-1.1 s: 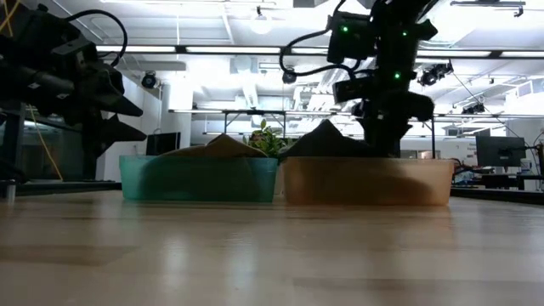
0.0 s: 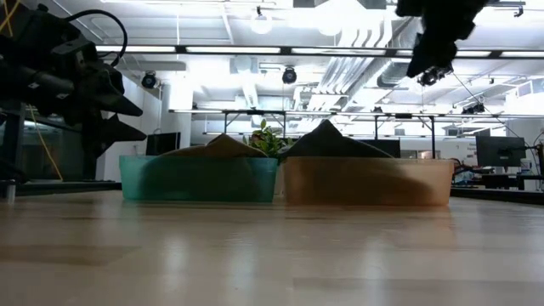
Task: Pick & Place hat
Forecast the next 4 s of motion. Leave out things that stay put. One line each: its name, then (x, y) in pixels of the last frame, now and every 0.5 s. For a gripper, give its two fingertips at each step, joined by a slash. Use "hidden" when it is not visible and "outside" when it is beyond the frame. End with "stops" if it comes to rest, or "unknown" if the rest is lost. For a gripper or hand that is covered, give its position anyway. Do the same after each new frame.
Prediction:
robot's right gripper: (408, 71)/(407, 76) (409, 80)/(409, 81) (413, 109)/(413, 109) (406, 95)/(406, 95) (409, 93)/(409, 94) (423, 98)/(423, 98) (429, 89)/(429, 89) (429, 88)/(429, 88) unknown

